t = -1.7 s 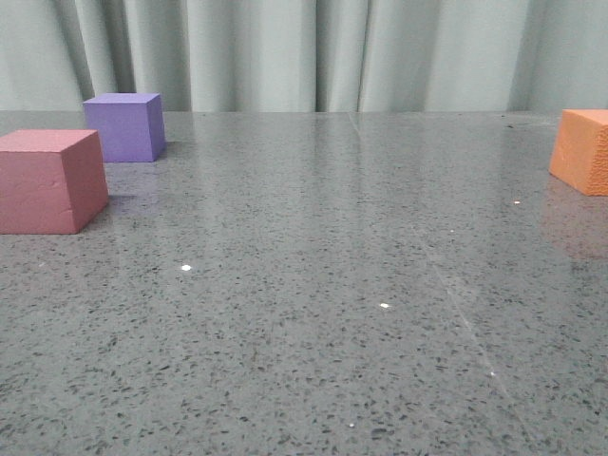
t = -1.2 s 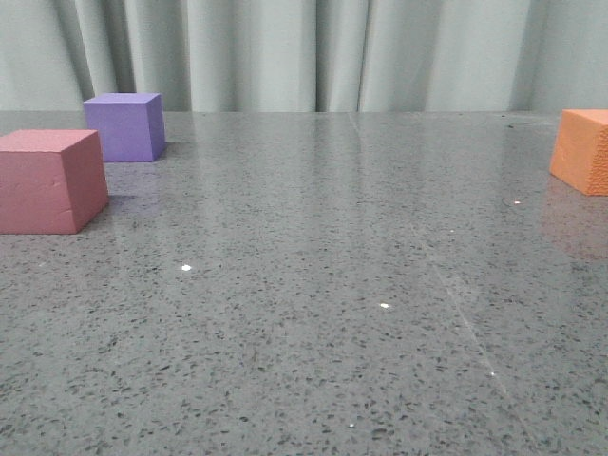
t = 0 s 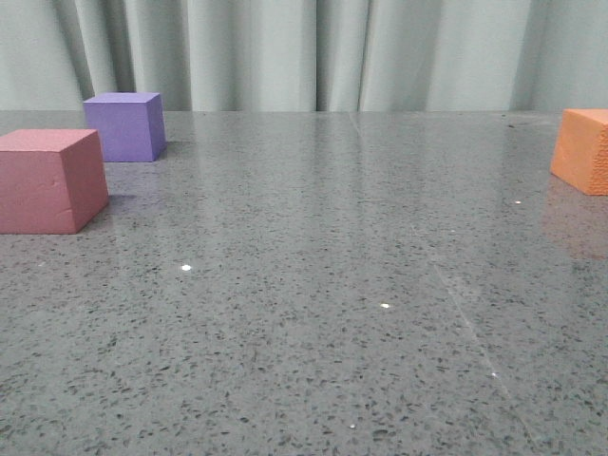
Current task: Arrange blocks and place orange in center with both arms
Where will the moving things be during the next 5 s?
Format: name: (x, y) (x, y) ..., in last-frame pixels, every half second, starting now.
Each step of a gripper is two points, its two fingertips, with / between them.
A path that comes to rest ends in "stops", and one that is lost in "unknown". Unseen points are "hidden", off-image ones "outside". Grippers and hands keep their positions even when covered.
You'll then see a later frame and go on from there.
orange block: (600, 152) (600, 152) (600, 152) (600, 152) (600, 152) (528, 124) (455, 96) (368, 86) (299, 121) (296, 125) (299, 134)
robot's right gripper: outside outside outside (592, 30)/outside (566, 110)/outside (566, 150)/outside (495, 72)/(546, 81) (328, 85)/(377, 99) (265, 129)/(317, 135) (273, 120)/(325, 125) (275, 145)/(326, 147)

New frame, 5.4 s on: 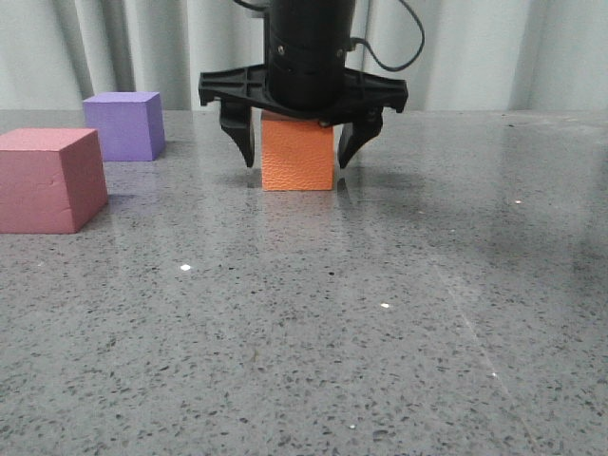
robot's right gripper: (268, 149)/(336, 152) (285, 4)/(361, 4) outside outside outside outside outside outside outside stops

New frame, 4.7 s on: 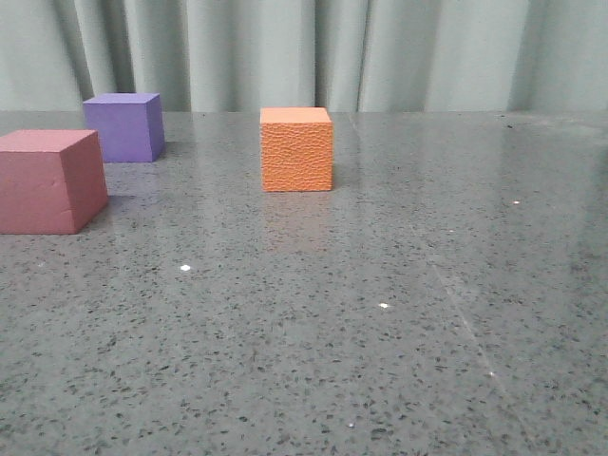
robot's left gripper: outside outside outside outside outside outside outside (260, 32)/(338, 29) (265, 25)/(344, 21) (265, 94)/(339, 97) (269, 130)/(341, 133)

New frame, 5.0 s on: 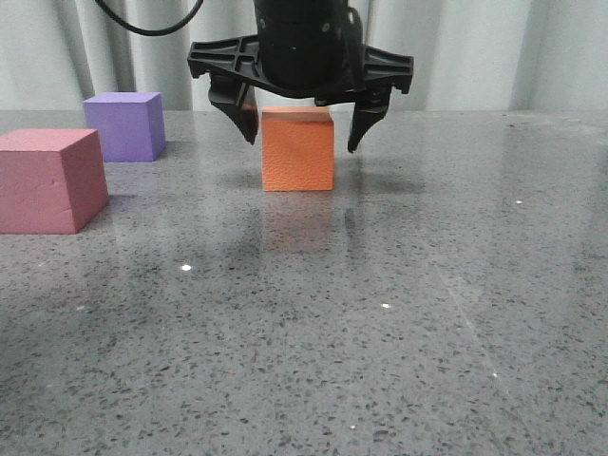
orange block: (296, 148) (287, 103) (249, 58) (125, 31) (108, 74) (91, 117) (94, 140) (94, 144) (90, 145) stops
robot's left gripper: (269, 130)/(341, 133) (281, 130)/(326, 133) (251, 6)/(297, 10) (84, 14)/(132, 18) (61, 61)/(107, 60) (76, 102)/(120, 103) (82, 132)/(125, 134) (76, 132)/(119, 135) (60, 137)/(127, 143) (33, 51)/(108, 54) outside

